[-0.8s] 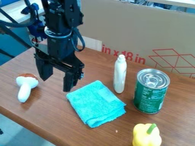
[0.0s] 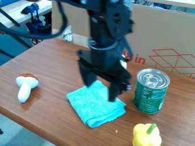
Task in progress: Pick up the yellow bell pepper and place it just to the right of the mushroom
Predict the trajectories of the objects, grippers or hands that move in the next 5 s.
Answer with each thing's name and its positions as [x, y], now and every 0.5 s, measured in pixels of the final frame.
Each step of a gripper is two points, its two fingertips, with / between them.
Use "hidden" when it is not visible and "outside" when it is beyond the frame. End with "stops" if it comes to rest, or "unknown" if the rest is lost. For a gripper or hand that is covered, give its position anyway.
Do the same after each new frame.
yellow bell pepper: [147, 138] [147, 138] [147, 138] [147, 138] [147, 138] [147, 139] [138, 130] [99, 98] [43, 68] [18, 72] [22, 77]
black robot gripper: [89, 85]/[112, 100] [120, 100]/[143, 117] [139, 111]/[162, 128] [142, 117]/[163, 133] [145, 122]/[163, 138] [149, 128]/[157, 135] [139, 117]/[144, 121] [97, 83]/[101, 86] [39, 54]/[43, 56] [11, 59]/[16, 60] [16, 64]/[20, 65]

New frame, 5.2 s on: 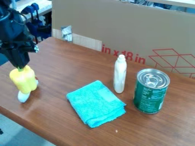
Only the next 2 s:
yellow bell pepper: [24, 79] [35, 84] [47, 89] [49, 87] [50, 87]
black robot gripper: [18, 67]/[22, 68] [31, 72]/[35, 72] [44, 77]/[48, 77] [37, 67]/[51, 69] [27, 62]/[48, 66]

